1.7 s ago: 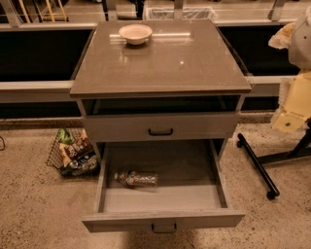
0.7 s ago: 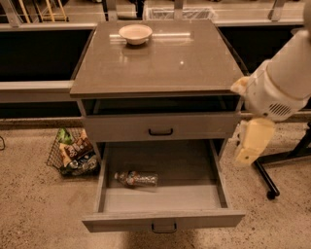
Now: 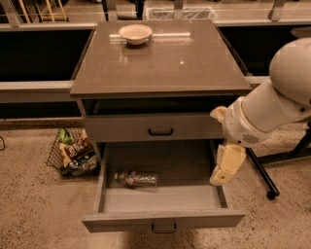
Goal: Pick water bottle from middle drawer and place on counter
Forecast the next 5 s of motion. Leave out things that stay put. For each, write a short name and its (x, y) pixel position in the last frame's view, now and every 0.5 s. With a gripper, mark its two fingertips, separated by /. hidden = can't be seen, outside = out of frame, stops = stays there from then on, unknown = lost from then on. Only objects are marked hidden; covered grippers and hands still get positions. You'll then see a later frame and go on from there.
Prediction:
robot gripper with yellow fingers: (211, 114)/(214, 183) (206, 129)/(209, 191) (196, 141)/(199, 197) (183, 151)/(188, 203) (178, 155)/(185, 205) (173, 155)/(177, 200) (166, 153)/(167, 196) (160, 152)/(158, 194) (156, 153)/(154, 195) (151, 156)/(147, 194) (145, 158)/(141, 193)

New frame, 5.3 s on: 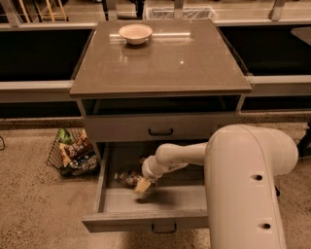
clear plastic water bottle: (137, 178) (136, 178) (135, 177) (134, 174) (134, 169) (139, 167) (136, 160) (125, 144) (115, 123) (116, 117) (123, 105)
robot gripper with yellow fingers: (141, 160)/(137, 192) (137, 168)/(135, 187) (136, 169)/(134, 184) (135, 166)/(133, 181) (135, 161)/(134, 178) (139, 159)/(138, 176) (136, 152)/(135, 170) (125, 134)/(126, 155) (115, 110)/(118, 134) (116, 105)/(119, 129) (123, 93)/(125, 118)

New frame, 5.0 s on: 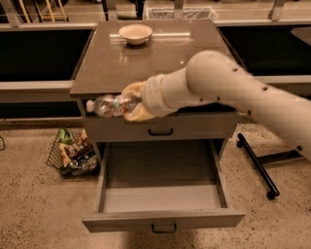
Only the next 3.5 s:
clear plastic water bottle: (123, 105) (139, 84) (146, 71) (151, 62) (153, 60) (155, 62) (157, 67) (158, 68)
robot gripper with yellow fingers: (123, 93)/(125, 118) (137, 72)/(140, 94) (144, 60)/(147, 80) (150, 53)/(151, 71) (153, 51)/(154, 68) (155, 52)/(154, 71) (163, 37)/(157, 81) (168, 27)/(163, 80)

